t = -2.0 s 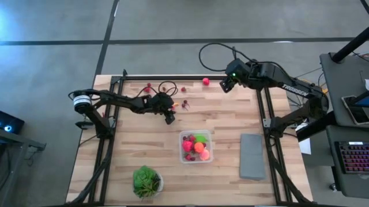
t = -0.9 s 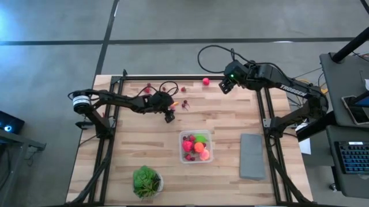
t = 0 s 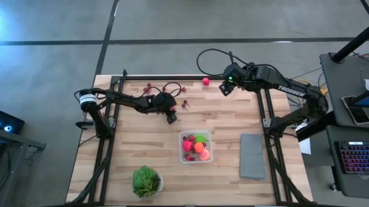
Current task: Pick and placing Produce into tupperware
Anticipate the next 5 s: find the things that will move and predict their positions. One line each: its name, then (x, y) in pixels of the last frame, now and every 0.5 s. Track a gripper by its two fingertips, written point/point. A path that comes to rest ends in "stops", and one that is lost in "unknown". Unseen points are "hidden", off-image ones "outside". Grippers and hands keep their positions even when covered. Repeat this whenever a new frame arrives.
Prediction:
dark red cherry: (174, 108) (174, 109) (176, 109) (186, 136) (192, 152) stops
robot's left gripper: (174, 106)/(176, 110) (175, 108)/(176, 110) (178, 107)/(179, 109) (186, 135)/(186, 137) (190, 155)/(191, 157) (190, 143)/(193, 148) (165, 101)/(169, 105) (172, 102)/(175, 107) stops
robot's right gripper: (227, 81)/(237, 74) (227, 81)/(236, 74) (227, 83)/(236, 75) (229, 82)/(238, 74) (232, 85)/(241, 76) (234, 86)/(242, 77) (228, 80)/(235, 70) (230, 77)/(237, 68) (230, 76)/(238, 67) (229, 73)/(237, 64) (229, 72)/(237, 64)

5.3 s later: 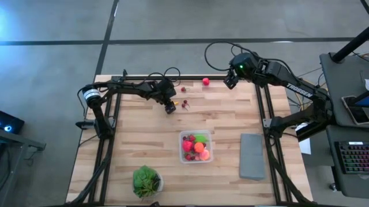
small yellow pepper: (173, 104) (173, 104) (173, 104) (173, 103) (176, 108) (180, 113) hidden hidden hidden (183, 139) (183, 139)
robot's left gripper: (171, 101)/(174, 105) (169, 101)/(172, 105) (170, 102)/(173, 106) (171, 102)/(172, 104) (173, 101)/(173, 101) (184, 113)/(184, 113) (190, 134)/(190, 135) (192, 136)/(194, 138) (178, 101)/(183, 102) (162, 88)/(168, 89) (162, 94)/(167, 96)
robot's right gripper: (229, 72)/(237, 64) (229, 72)/(237, 64) (229, 72)/(237, 64) (229, 72)/(237, 64) (229, 71)/(238, 63) (233, 76)/(242, 69) (242, 85)/(251, 77) (247, 89)/(255, 81) (244, 86)/(253, 79) (224, 93)/(231, 87) (212, 88)/(220, 83)

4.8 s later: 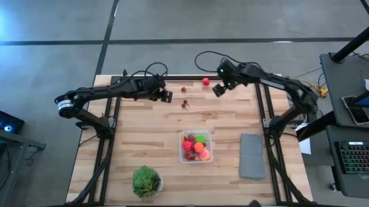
round red fruit: (206, 82) (206, 82) (206, 82) (206, 82) (206, 82) (206, 82) (206, 82) (206, 82) (206, 86) (205, 91) hidden
robot's left gripper: (161, 94)/(167, 95) (162, 92)/(168, 95) (164, 85)/(170, 87) (165, 83)/(170, 85) (165, 84)/(171, 86) (165, 84)/(171, 86) (165, 84)/(171, 86) (165, 84)/(171, 86) (165, 84)/(171, 86) (166, 85)/(171, 89) (164, 89)/(167, 94)
robot's right gripper: (218, 90)/(226, 85) (205, 78)/(213, 73) (205, 83)/(214, 79) (202, 83)/(211, 80) (202, 84)/(210, 82) (201, 83)/(209, 81) (201, 84)/(209, 82) (203, 85)/(209, 84) (201, 86)/(207, 84) (201, 98)/(206, 94) (205, 131)/(210, 124)

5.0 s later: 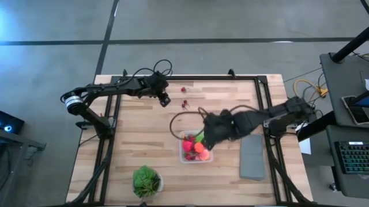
robot's left gripper: (164, 89)/(167, 94) (164, 89)/(167, 94) (164, 89)/(168, 94) (163, 91)/(167, 96) (144, 90)/(150, 93) (143, 90)/(146, 92) (138, 87)/(144, 91) (141, 90)/(149, 91) (144, 91)/(151, 90) (145, 90)/(152, 90) (149, 89)/(154, 91)
robot's right gripper: (205, 131)/(210, 124) (203, 143)/(208, 137) (201, 144)/(208, 135) (208, 114)/(220, 108) (215, 97)/(227, 93) (215, 93)/(228, 89) (217, 90)/(229, 86) (219, 88)/(230, 82) (221, 85)/(232, 78) stops

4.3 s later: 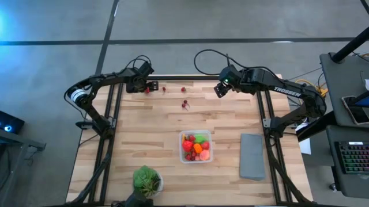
robot's left gripper: (144, 90)/(151, 90) (149, 87)/(154, 89) (149, 89)/(154, 92) (152, 88)/(157, 92) (160, 91)/(164, 95) (150, 92)/(156, 93) (143, 88)/(149, 90) stops

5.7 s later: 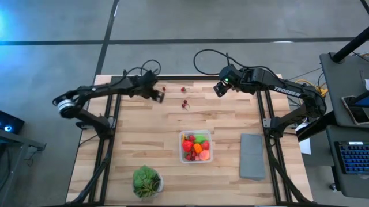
robot's left gripper: (154, 93)/(158, 95) (176, 128)/(177, 131) (187, 146)/(188, 148) (188, 149)/(191, 152) (184, 133)/(188, 137) (160, 95)/(167, 98) (148, 86)/(155, 89) (145, 87)/(152, 90) (146, 88)/(152, 91) (148, 86)/(155, 89) (148, 86)/(155, 89)
robot's right gripper: (220, 83)/(231, 77) (223, 84)/(232, 75) (230, 88)/(238, 78) (233, 89)/(242, 79) (232, 85)/(241, 76) (220, 91)/(228, 82) (191, 88)/(198, 83) (185, 87)/(191, 80) (182, 89)/(189, 83) (181, 91)/(187, 85) (179, 92)/(185, 86)

